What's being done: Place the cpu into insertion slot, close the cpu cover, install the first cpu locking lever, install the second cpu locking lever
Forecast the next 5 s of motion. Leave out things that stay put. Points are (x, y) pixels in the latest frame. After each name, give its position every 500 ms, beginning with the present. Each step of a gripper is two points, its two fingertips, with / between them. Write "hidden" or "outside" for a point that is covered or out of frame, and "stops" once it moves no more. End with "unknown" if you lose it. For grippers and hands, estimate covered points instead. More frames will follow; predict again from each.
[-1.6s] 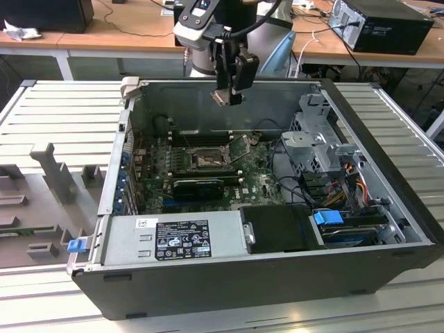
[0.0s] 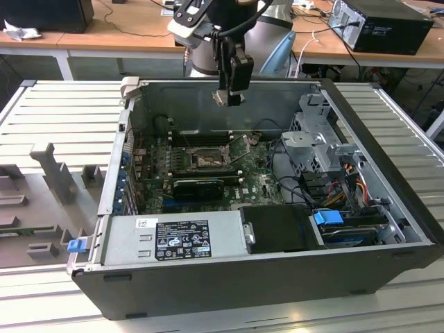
silver CPU chip: (228, 98) (228, 100) (227, 102) (226, 103) (224, 106) (222, 108) (220, 110) (219, 111) (217, 113) (215, 115) (215, 118)
gripper: (232, 106)/(226, 92) (231, 106)/(227, 92) (229, 109)/(226, 95) (226, 113)/(224, 99) (224, 115)/(222, 101) (223, 117)/(221, 102) (221, 118)/(219, 104) (219, 120)/(217, 106) (217, 121)/(216, 107) (215, 124)/(214, 110) (215, 127)/(214, 113)

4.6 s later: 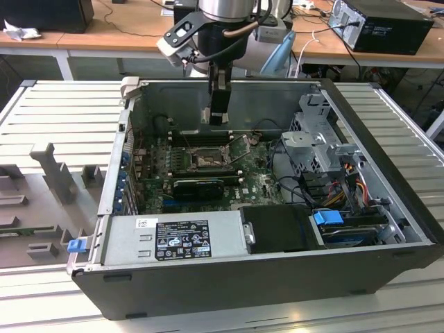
silver CPU chip: (215, 116) (215, 118) (215, 121) (215, 124) (215, 127) (216, 129) (216, 133) (216, 137) (215, 141) (214, 145) (213, 148)
gripper: (215, 125)/(214, 111) (215, 127)/(213, 113) (215, 130)/(213, 116) (216, 133)/(214, 119) (215, 136)/(214, 121) (216, 138)/(214, 123) (217, 140)/(214, 126) (216, 145)/(213, 131) (216, 149)/(213, 135) (214, 154)/(212, 140) (214, 157)/(212, 143)

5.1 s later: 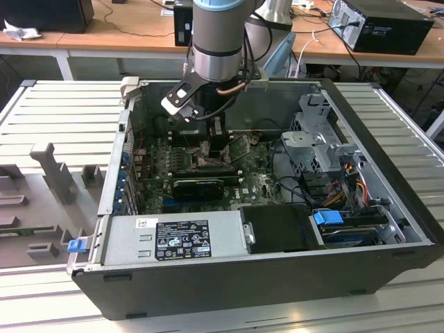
silver CPU chip: (213, 148) (211, 151) (210, 153) (210, 154) stops
gripper: (213, 157)/(211, 143) (211, 160)/(210, 146) (210, 161)/(208, 147) (209, 162)/(208, 148) (209, 163)/(208, 149) stops

